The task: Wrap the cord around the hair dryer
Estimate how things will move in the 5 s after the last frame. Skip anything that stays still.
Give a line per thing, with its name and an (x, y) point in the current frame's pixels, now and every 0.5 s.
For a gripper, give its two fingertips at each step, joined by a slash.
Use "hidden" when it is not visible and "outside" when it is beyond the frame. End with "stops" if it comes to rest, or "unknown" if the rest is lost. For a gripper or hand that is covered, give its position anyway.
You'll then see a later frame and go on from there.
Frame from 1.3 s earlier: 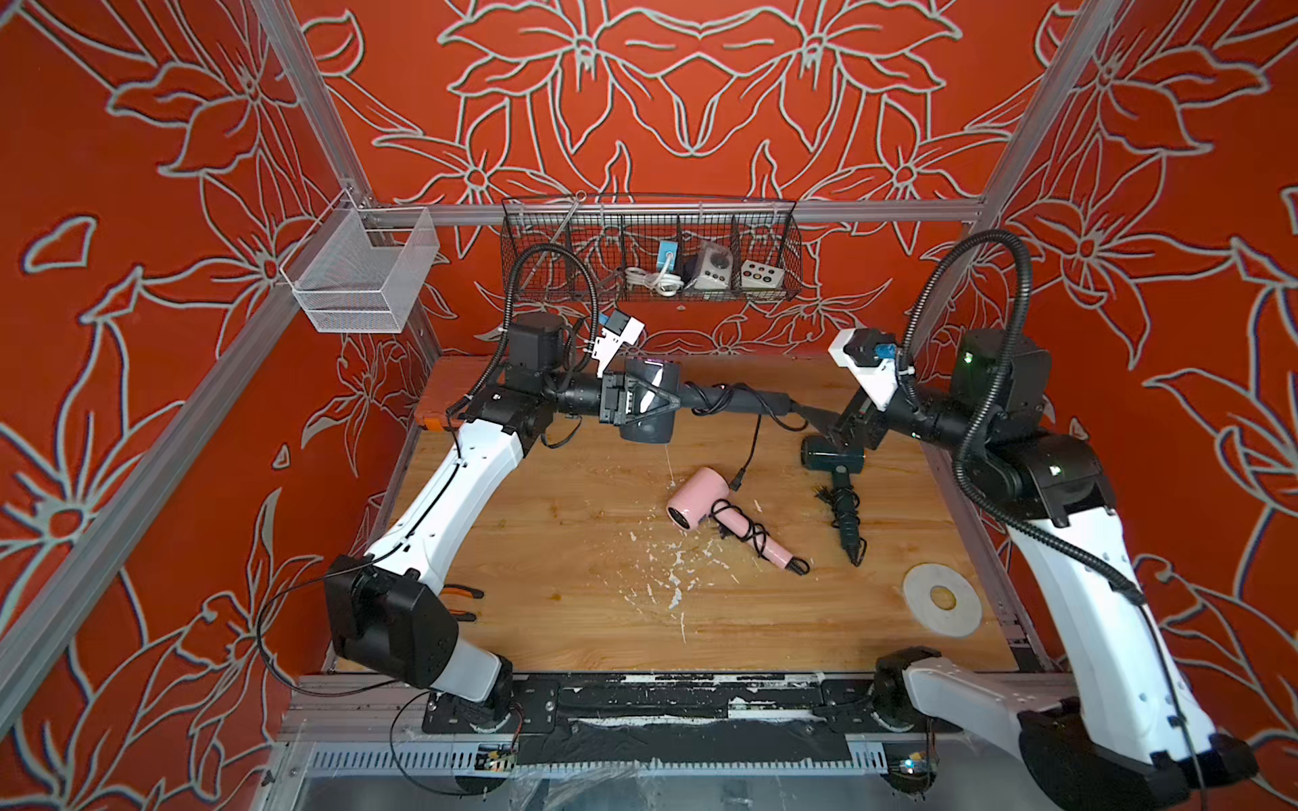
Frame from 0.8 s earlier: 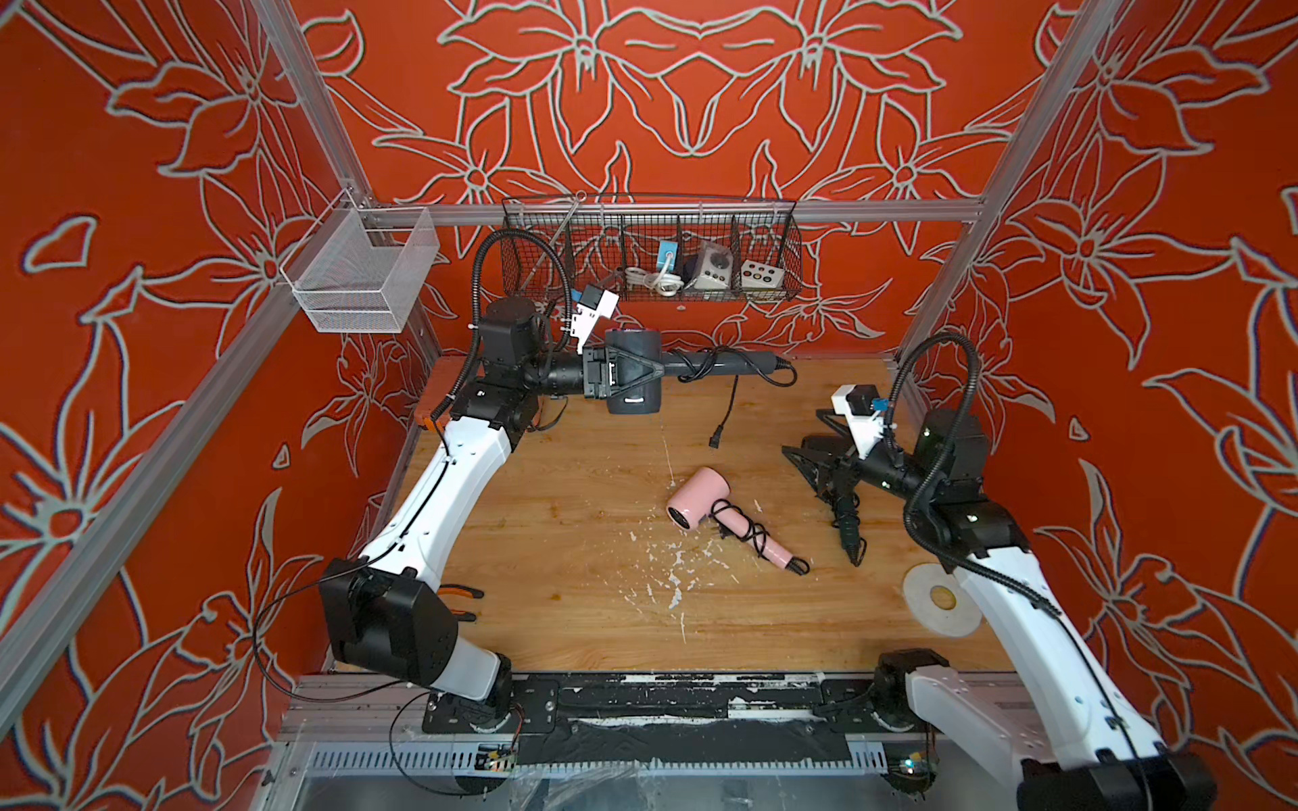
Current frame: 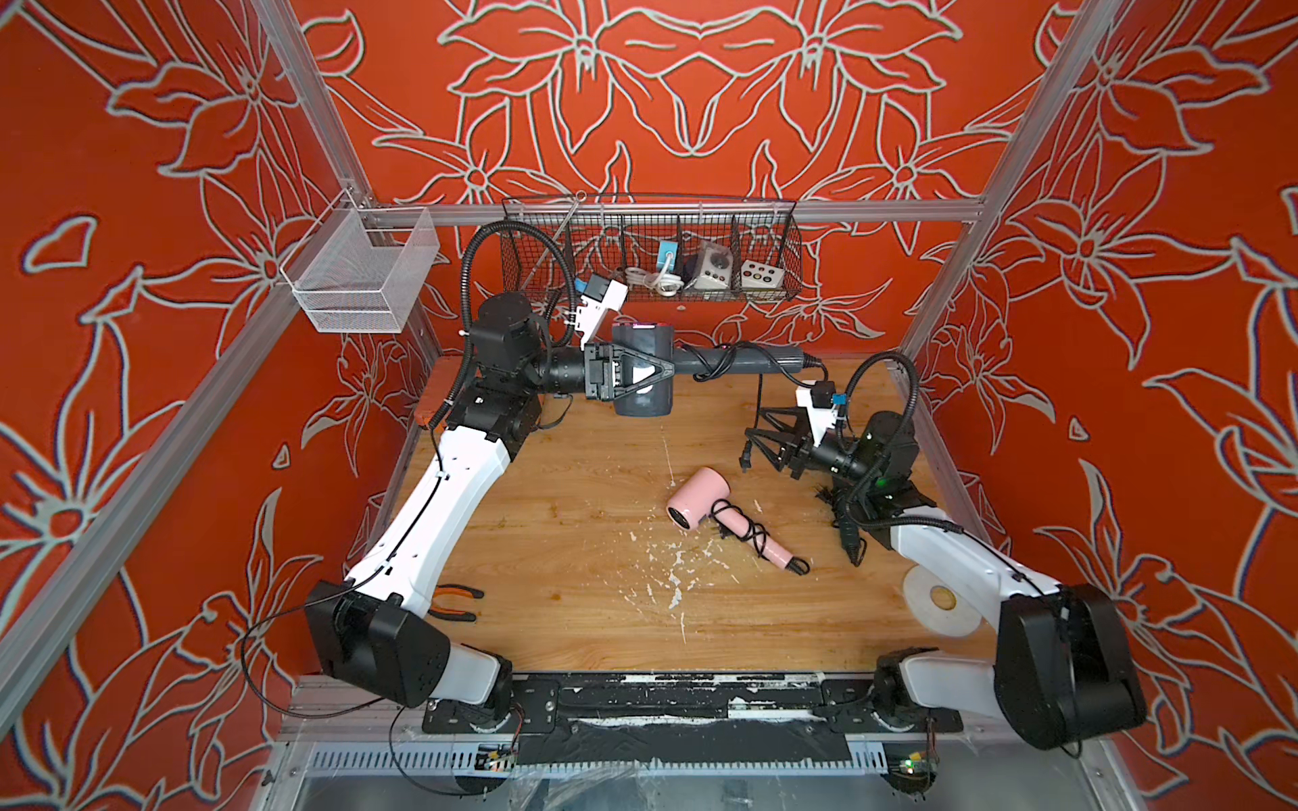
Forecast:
dark grey hair dryer with cord: (692, 367) (690, 363) (689, 358) (687, 361) (682, 410) (695, 475) (708, 462) (715, 429) (710, 420) (705, 427) (697, 424)
robot's left gripper: (669, 366)/(672, 369) (670, 362)/(672, 366) (670, 352)/(675, 352) (654, 357)/(672, 357) (641, 396)/(665, 401) (675, 470)/(690, 486) (687, 456)/(689, 480) (698, 420)/(699, 439) (689, 413)/(692, 428) (678, 414)/(687, 431) (662, 413)/(676, 425)
robot's right gripper: (747, 430)/(760, 412) (736, 421)/(738, 418) (700, 449)/(701, 447) (696, 499)/(697, 497) (744, 469)/(746, 466) (755, 419)/(757, 415) (750, 419)/(751, 416) (751, 420)/(752, 418) (750, 446)/(751, 445) (752, 469)/(754, 468) (752, 444)/(754, 444)

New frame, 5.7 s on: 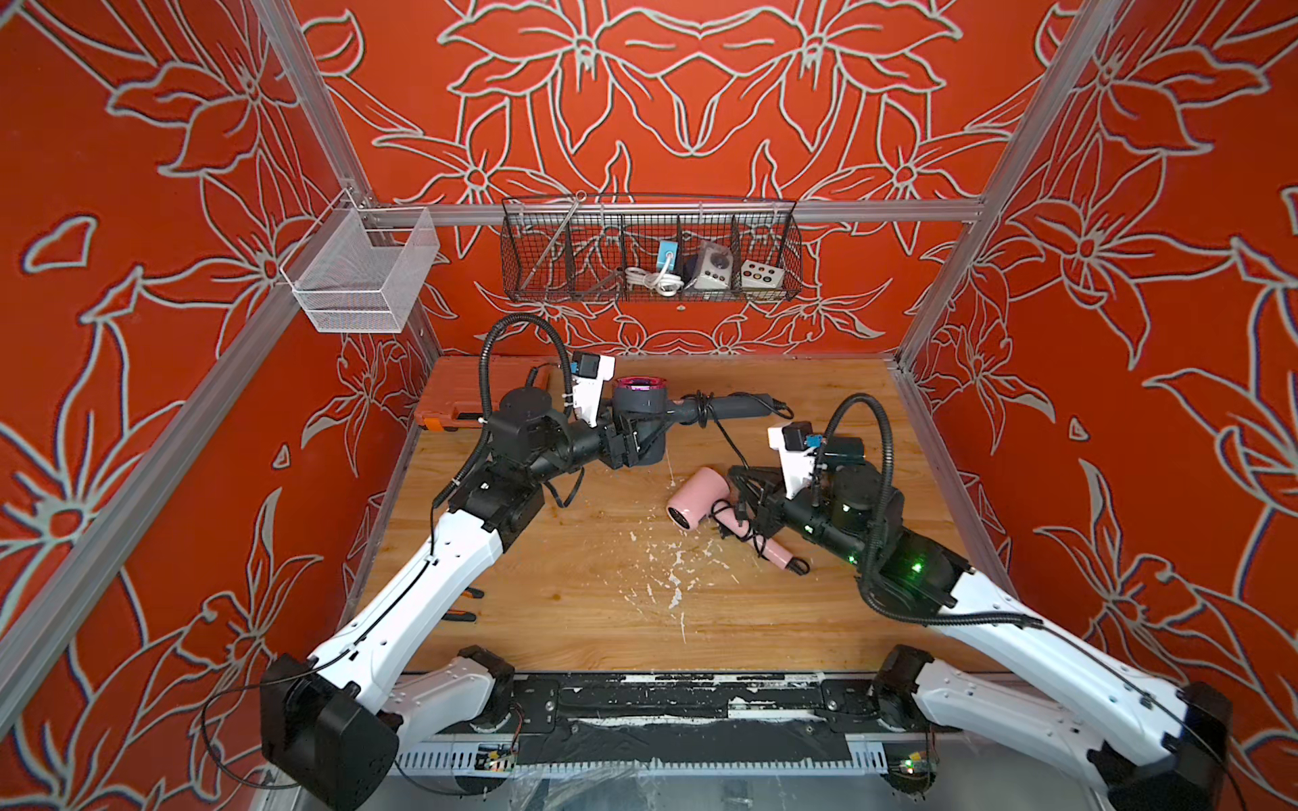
dark grey hair dryer with cord: (679, 416) (675, 442) (685, 470) (680, 486) (644, 508) (630, 524) (634, 532) (643, 540) (648, 541) stops
robot's left gripper: (640, 404)/(667, 416) (643, 425)/(670, 444) (654, 451)/(679, 476) (651, 464)/(678, 483) (620, 488)/(651, 507) (601, 506)/(631, 525) (605, 513)/(635, 531) (615, 521)/(642, 535) (617, 527)/(642, 541) (619, 526)/(644, 539) (624, 515)/(648, 528)
robot's right gripper: (729, 472)/(731, 471) (743, 471)/(745, 468) (745, 452)/(746, 449) (716, 471)/(717, 468) (676, 499)/(676, 496) (648, 521)/(653, 496) (649, 530)/(657, 492) (653, 539)/(661, 499) (662, 546)/(669, 507) (675, 515)/(691, 478) (716, 515)/(737, 475)

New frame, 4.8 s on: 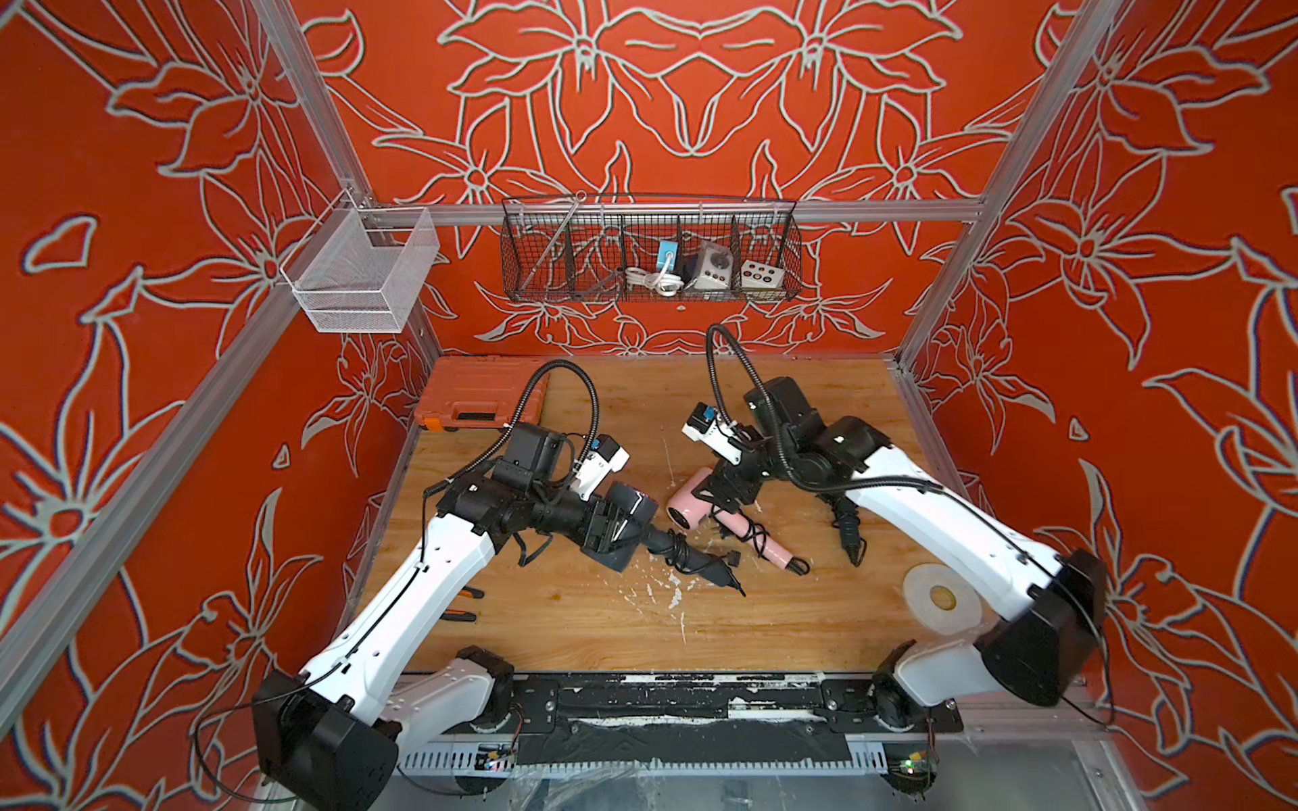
dark grey hair dryer with cord: (653, 539) (658, 531) (659, 529) (658, 531) (656, 532) (656, 533) (657, 533) (632, 536) (614, 534) stops
robot's left gripper: (623, 521)/(646, 533) (626, 509)/(649, 523) (626, 510)/(649, 523) (624, 511)/(648, 523) (626, 512)/(649, 523) (628, 512)/(650, 523) (616, 503)/(645, 516) (563, 473)/(610, 485) stops
robot's right gripper: (694, 494)/(716, 456) (724, 562)/(744, 521) (714, 585)/(734, 544) (701, 583)/(722, 543) (685, 584)/(705, 546) (686, 584)/(691, 569) (676, 583)/(682, 567) (636, 580)/(645, 570) (619, 578)/(630, 570) (612, 584)/(642, 567) (637, 560)/(676, 532)

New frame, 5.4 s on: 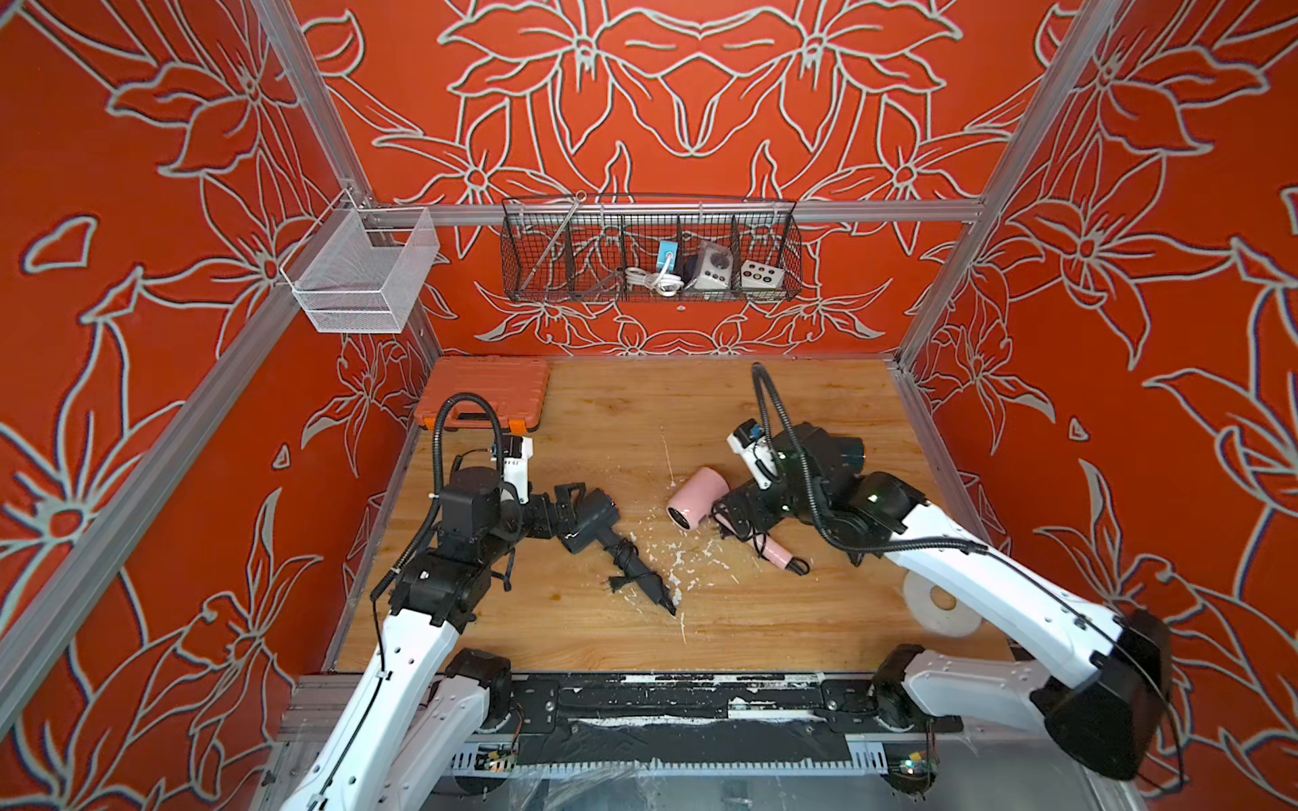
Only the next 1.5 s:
robot's left gripper: (531, 484)/(581, 487) (510, 471)/(563, 473) (508, 484)/(558, 487) (497, 484)/(545, 481)
robot's right gripper: (718, 503)/(760, 476) (804, 474)/(856, 463) (819, 488)/(871, 484) (818, 481)/(869, 476)

